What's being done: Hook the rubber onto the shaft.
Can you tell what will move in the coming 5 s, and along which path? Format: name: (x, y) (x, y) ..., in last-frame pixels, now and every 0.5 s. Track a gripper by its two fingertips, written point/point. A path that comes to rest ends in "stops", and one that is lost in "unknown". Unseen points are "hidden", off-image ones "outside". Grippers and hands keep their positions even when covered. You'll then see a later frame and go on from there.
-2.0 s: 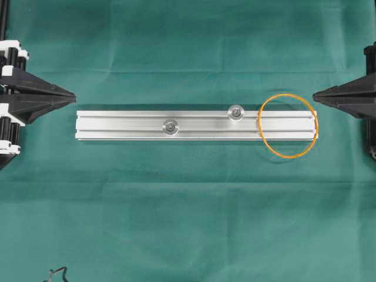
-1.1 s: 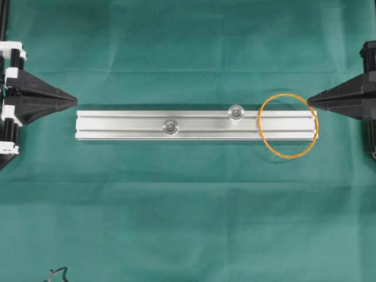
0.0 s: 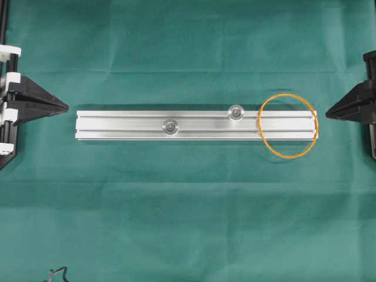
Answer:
robot's right gripper: (328, 119)/(328, 117) (352, 121)/(353, 119) (359, 119)/(359, 118) (360, 120)/(360, 118) (359, 134)/(363, 102) (358, 135)/(363, 91) (352, 135)/(357, 92) (322, 137)/(327, 94) (302, 138)/(307, 96) (302, 140)/(307, 97) (299, 142)/(304, 101)

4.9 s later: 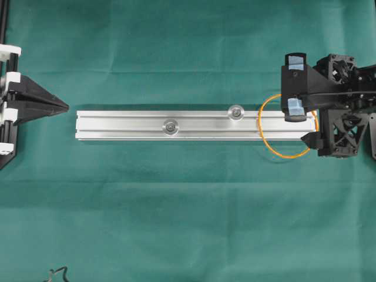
orange rubber ring: (288, 126) (288, 126) (288, 126) (288, 126) (288, 126) (288, 126) (286, 126) (286, 126) (286, 126) (285, 120) (285, 115)
robot's right gripper: (301, 142)/(306, 99) (295, 156)/(298, 115) (289, 169)/(289, 130) (290, 175)/(291, 138) (287, 178)/(288, 142) (287, 177)/(288, 143) (287, 167)/(287, 152) (287, 161)/(287, 158) (288, 160)/(288, 157) (292, 151)/(292, 148) (294, 141)/(294, 138)

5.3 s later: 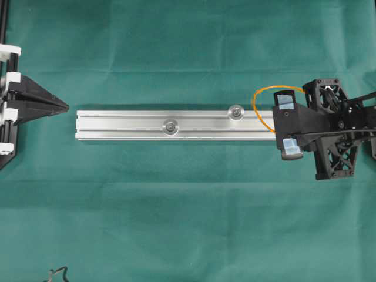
orange rubber ring: (284, 113) (281, 112) (255, 110) (238, 111) (238, 113) (239, 115) (239, 117) (239, 119) (239, 125) (238, 133) (241, 136)
robot's right gripper: (295, 141)/(295, 138) (292, 140)/(292, 137) (265, 139)/(265, 136) (246, 139)/(246, 136) (247, 139)/(247, 136) (248, 142)/(248, 139) (248, 142)/(248, 140) (248, 143)/(248, 140) (249, 151)/(249, 148) (247, 159)/(247, 156) (249, 166)/(249, 163)

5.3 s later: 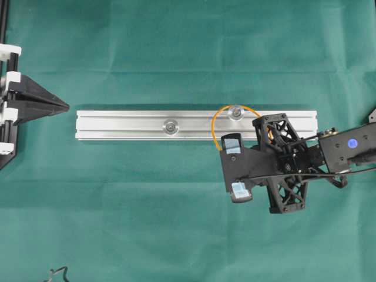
orange rubber ring: (242, 139) (243, 139) (239, 139) (234, 139) (233, 139) (233, 139) (232, 138) (225, 133) (217, 128) (212, 125) (207, 123)
robot's right gripper: (250, 171)/(249, 168) (250, 172)/(250, 169) (239, 175)/(240, 172) (227, 178)/(228, 176) (228, 178)/(229, 176) (225, 177)/(227, 176) (225, 175)/(227, 174) (207, 168)/(209, 166) (192, 154)/(194, 152) (178, 152)/(180, 150) (168, 144)/(170, 142)

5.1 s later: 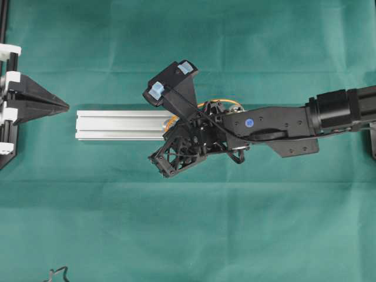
robot's right gripper: (167, 144)/(169, 143) (161, 137)/(163, 136) (155, 135)/(157, 134) (155, 134)/(157, 133) (154, 133)/(156, 132) (154, 133)/(156, 132) (153, 133)/(155, 132) (153, 133)/(155, 132) (153, 134)/(155, 133) (157, 140)/(159, 139) (168, 147)/(170, 146)

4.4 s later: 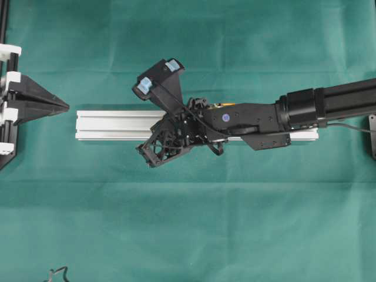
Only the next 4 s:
robot's right gripper: (155, 138)/(157, 137) (167, 147)/(169, 146) (176, 146)/(178, 145) (187, 145)/(189, 144) (189, 145)/(191, 143) (177, 153)/(202, 134) (177, 153)/(202, 134) (177, 149)/(201, 127) (185, 139)/(210, 116)

